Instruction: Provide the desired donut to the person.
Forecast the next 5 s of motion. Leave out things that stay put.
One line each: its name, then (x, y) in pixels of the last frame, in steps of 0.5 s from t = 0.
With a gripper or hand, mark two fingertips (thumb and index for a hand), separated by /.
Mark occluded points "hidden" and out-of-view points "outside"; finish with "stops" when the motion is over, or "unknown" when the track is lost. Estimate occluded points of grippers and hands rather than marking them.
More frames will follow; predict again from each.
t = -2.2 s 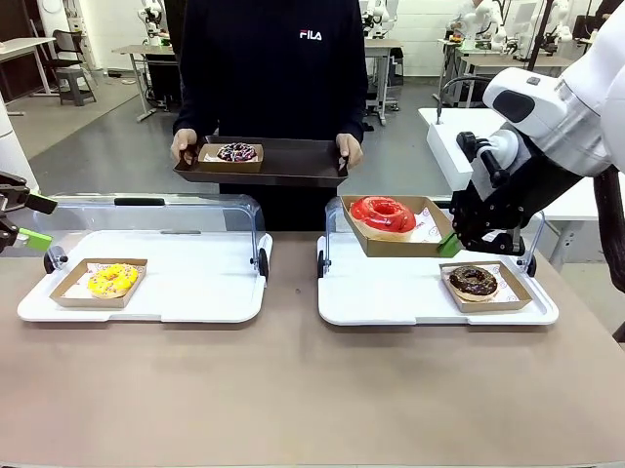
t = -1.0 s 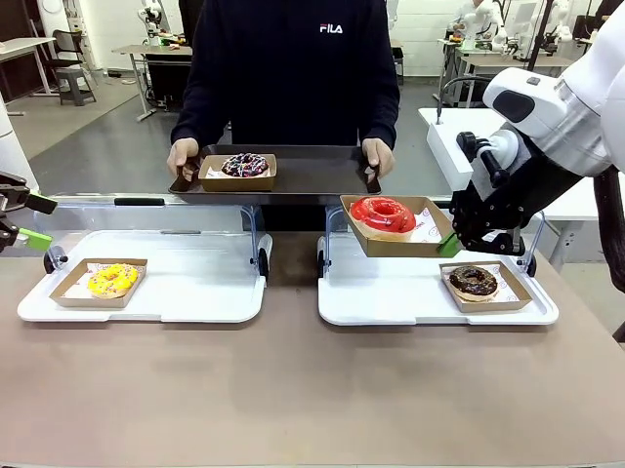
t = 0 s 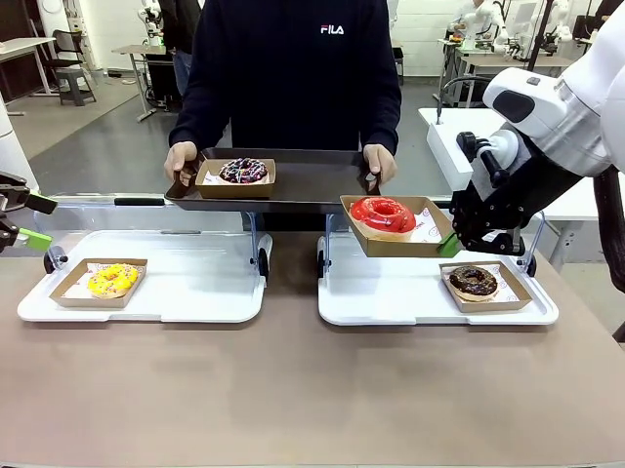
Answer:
red glazed donut in cardboard box: (396, 225) (396, 225) (393, 210) (350, 148) (326, 145) (323, 164) (322, 174) (322, 175) (322, 175) (322, 175) (340, 167)
sprinkled chocolate donut in cardboard box: (236, 177) (238, 177) (238, 176) (237, 175) (237, 175) (235, 174) (235, 175) (235, 175) (234, 175) (232, 175) (259, 169)
dark brown serving tray: (275, 180) (276, 180) (277, 180) (277, 179) (276, 179) (275, 178) (274, 178) (274, 178) (273, 178) (271, 178) (294, 173)
hand on the left: (177, 170)/(186, 182) (178, 170)/(186, 182) (179, 168)/(187, 181) (178, 167)/(187, 180) (177, 167)/(186, 180) (175, 166)/(184, 179) (175, 167)/(184, 180) (175, 168)/(184, 180) (175, 168)/(183, 180) (174, 167)/(182, 180) (204, 164)/(211, 177)
hand on the right: (375, 172)/(371, 184) (377, 172)/(373, 184) (378, 170)/(374, 183) (378, 167)/(373, 182) (378, 167)/(373, 182) (378, 166)/(373, 181) (377, 166)/(373, 181) (377, 167)/(373, 181) (376, 167)/(372, 181) (374, 166)/(370, 181) (383, 156)/(381, 170)
robot's right gripper: (444, 252)/(444, 253) (444, 252)/(444, 253) (443, 249)/(443, 250) (389, 164)/(389, 164) (356, 164)/(356, 164) (348, 185)/(348, 185) (347, 174)/(349, 200) (347, 155)/(348, 191) (345, 141)/(346, 178) (381, 130)/(385, 174) (363, 124)/(366, 166)

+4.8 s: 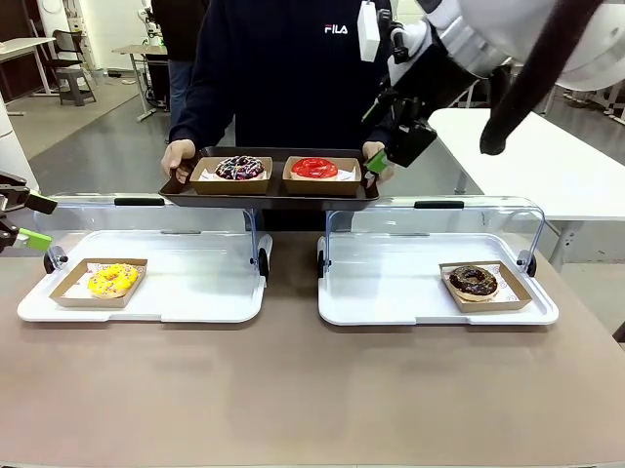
red glazed donut in cardboard box: (321, 175) (368, 155) (416, 136) (462, 119) (496, 127) hidden hidden hidden (519, 163) stops
sprinkled chocolate donut in cardboard box: (231, 175) (301, 162) (370, 149) (451, 135) (517, 144) (539, 167) (539, 178) stops
dark brown serving tray: (270, 178) (330, 164) (390, 149) (453, 135) (504, 143) (524, 166) (527, 177) stops
hand on the left: (173, 167)/(182, 179) (251, 159)/(256, 173) (328, 151)/(331, 166) (434, 143)/(436, 156) (521, 152)/(523, 162) (556, 177)/(557, 188) (562, 190)/(565, 201) (563, 192)/(565, 202) outside (407, 222)/(397, 234) (383, 221)/(374, 235)
hand on the right: (372, 166)/(369, 180) (399, 142)/(399, 155) (426, 119)/(429, 129) (458, 105)/(459, 113) (481, 114)/(480, 121) outside outside outside outside outside outside
robot's right gripper: (369, 127)/(373, 169) (363, 123)/(365, 165) (391, 116)/(392, 160) (495, 139)/(492, 186) (540, 140)/(531, 175) (541, 151)/(532, 183) stops

